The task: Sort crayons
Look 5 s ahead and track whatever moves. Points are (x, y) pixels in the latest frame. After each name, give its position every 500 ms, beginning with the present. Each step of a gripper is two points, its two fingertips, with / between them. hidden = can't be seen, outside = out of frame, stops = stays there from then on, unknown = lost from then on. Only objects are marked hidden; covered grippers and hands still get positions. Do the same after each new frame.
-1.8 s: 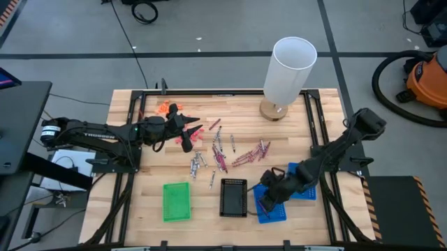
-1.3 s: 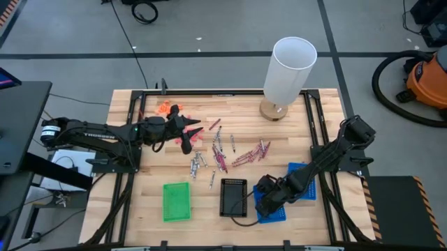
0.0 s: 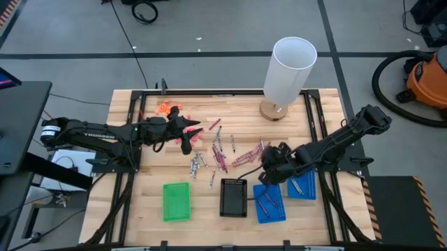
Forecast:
gray crayon: (203, 160) (203, 160) (203, 160) (203, 160) hidden hidden hidden hidden hidden (195, 164) (195, 164)
robot's left gripper: (200, 122)/(203, 129) (207, 124)/(209, 130) (215, 139)/(216, 145) (209, 153)/(208, 159) (207, 161)/(204, 166) (206, 161)/(203, 166) (205, 163)/(204, 164) (204, 161)/(204, 161) (197, 183)/(197, 184) (189, 187)/(190, 189) (184, 188)/(185, 189)
robot's right gripper: (261, 163)/(263, 160) (271, 145)/(273, 142) (268, 139)/(271, 136) (259, 128)/(261, 125) (257, 130)/(259, 127) (256, 130)/(258, 127) (256, 130)/(258, 127) (257, 130)/(258, 126) (253, 115)/(255, 112) (253, 104)/(255, 100) (253, 102)/(256, 98)

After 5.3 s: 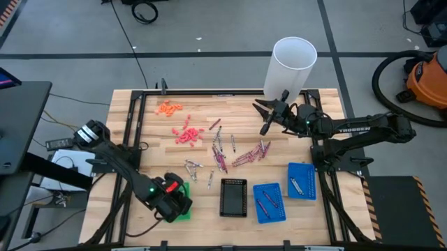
robot's left gripper: (181, 194)/(182, 195) (176, 192)/(180, 198) (155, 182)/(153, 189) (164, 165)/(160, 171) (170, 165)/(166, 170) (171, 169)/(166, 173) (170, 173)/(167, 175) (168, 169)/(167, 170) (181, 167)/(181, 168) (176, 185)/(177, 187) (173, 199)/(174, 200)
robot's right gripper: (253, 104)/(255, 100) (253, 104)/(255, 100) (251, 107)/(253, 104) (250, 111)/(252, 107) (250, 111)/(252, 107) (250, 113)/(252, 110) (250, 113)/(252, 110) (250, 115)/(251, 111) (250, 115)/(251, 111) (249, 118)/(250, 114) (248, 119)/(250, 115)

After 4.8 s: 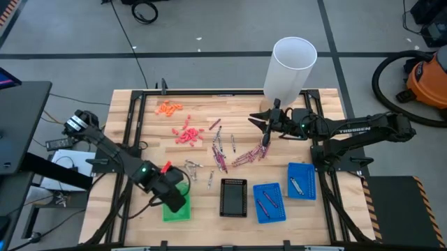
robot's left gripper: (177, 195)/(177, 196) (168, 204)/(169, 205) (168, 205)/(170, 206) (168, 204)/(171, 208) (180, 194)/(183, 199) (187, 178)/(190, 183) (190, 165)/(192, 170) (192, 155)/(192, 161) (192, 157)/(191, 162) (192, 159)/(191, 163) (191, 161)/(190, 162)

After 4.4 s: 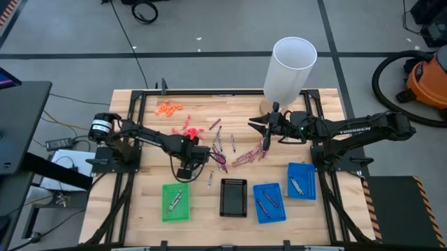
robot's left gripper: (193, 158)/(192, 163) (191, 161)/(190, 163) (187, 156)/(187, 157) (184, 159)/(184, 159) (180, 176)/(180, 177) (175, 198)/(175, 199) (174, 199)/(174, 200) (173, 199)/(175, 202) (180, 193)/(182, 199) (190, 170)/(193, 177) (204, 162)/(205, 168)

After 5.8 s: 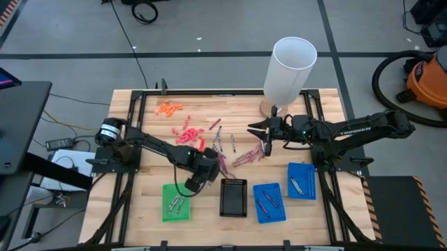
robot's left gripper: (210, 171)/(207, 177) (214, 177)/(208, 179) (213, 178)/(208, 179) (214, 181)/(209, 182) (212, 179)/(206, 179) (214, 181)/(208, 180) (213, 179)/(208, 179) stops

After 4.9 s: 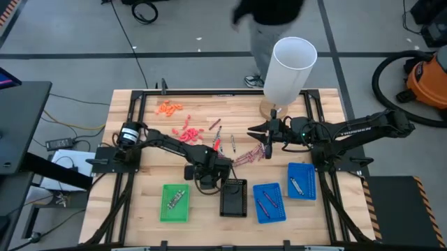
robot's left gripper: (211, 178)/(205, 178) (208, 178)/(208, 178) (208, 176)/(208, 176) (204, 174)/(203, 174) (204, 176)/(203, 176) (195, 192)/(195, 192) (182, 199)/(182, 200) (173, 198)/(173, 198) (177, 193)/(178, 193) (175, 194)/(179, 199) (187, 175)/(186, 181)

